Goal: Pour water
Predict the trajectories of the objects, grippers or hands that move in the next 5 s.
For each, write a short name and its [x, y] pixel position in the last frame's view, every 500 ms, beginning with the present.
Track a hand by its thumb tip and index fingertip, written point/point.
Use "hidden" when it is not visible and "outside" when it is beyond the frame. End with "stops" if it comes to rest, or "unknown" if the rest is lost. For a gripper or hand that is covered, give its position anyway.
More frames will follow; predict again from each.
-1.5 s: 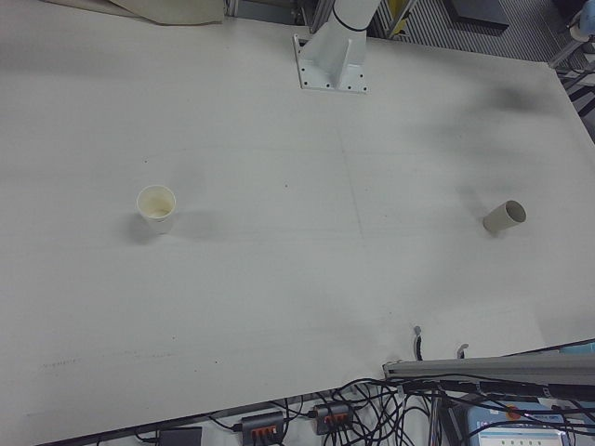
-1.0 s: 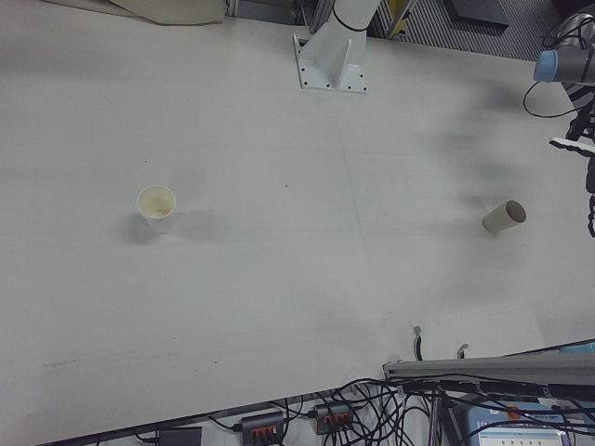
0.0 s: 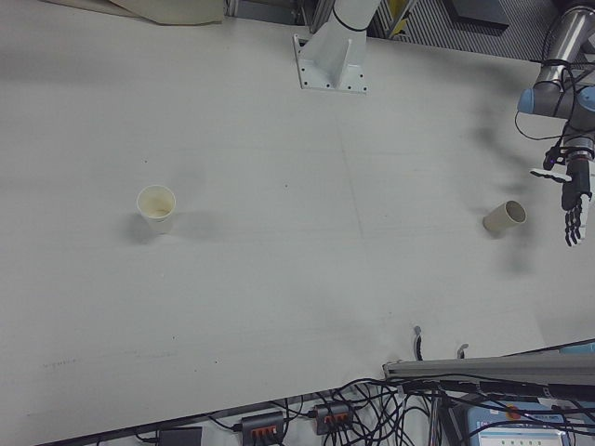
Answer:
tall beige cup: [504, 216] [504, 216] [504, 216] [503, 216] [503, 216] [502, 216] [502, 216] [501, 216] [503, 215] [509, 212] [519, 195]
right robot hand: [531, 171]/[582, 238] [519, 176]/[566, 240] [508, 182]/[550, 242] [501, 185]/[539, 243] [494, 189]/[527, 244] [489, 192]/[517, 243] [489, 193]/[510, 236] [488, 193]/[503, 228] [489, 196]/[500, 223] [491, 205]/[502, 220] [500, 187]/[512, 202]

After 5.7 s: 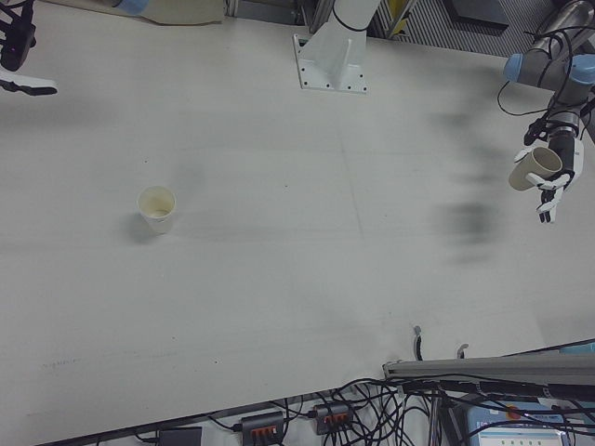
white paper cup: [157, 208] [157, 208] [157, 208] [157, 208] [157, 208] [157, 208] [159, 209] [161, 211] [163, 212] [168, 211] [175, 209]
left robot hand: [57, 89]/[0, 195] [90, 119]/[24, 222] [122, 148]/[50, 247] [148, 158]/[87, 242] [169, 167]/[117, 237] [168, 170]/[122, 235] [175, 177]/[133, 239] [184, 186]/[146, 245] [194, 194]/[159, 252] [200, 198]/[170, 246] [204, 200]/[180, 234]

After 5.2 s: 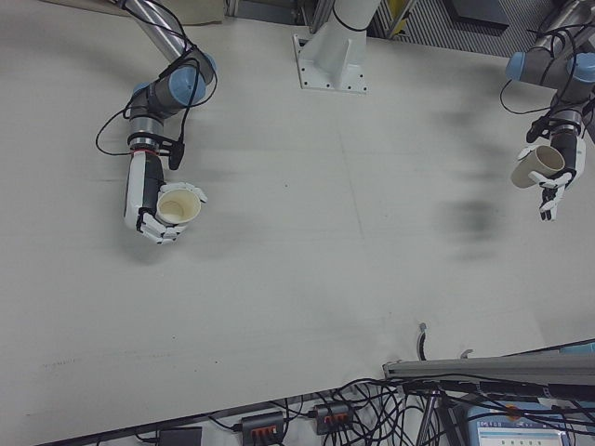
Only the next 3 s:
white paper cup: [178, 208] [193, 193] [204, 170] [212, 140] [229, 108] [279, 67] [327, 28]
tall beige cup: [536, 166] [528, 158] [507, 152] [478, 148] [447, 142] [414, 126] [383, 111]
left robot hand: [205, 201]/[184, 229] [224, 186]/[201, 212] [237, 164]/[213, 191] [247, 137]/[222, 167] [263, 104]/[240, 138] [308, 51]/[301, 91] [351, 0]/[358, 46]
right robot hand: [518, 158]/[530, 174] [508, 148]/[520, 164] [487, 141]/[498, 157] [458, 137]/[466, 152] [429, 130]/[433, 145] [398, 113]/[399, 129] [368, 97]/[366, 112]

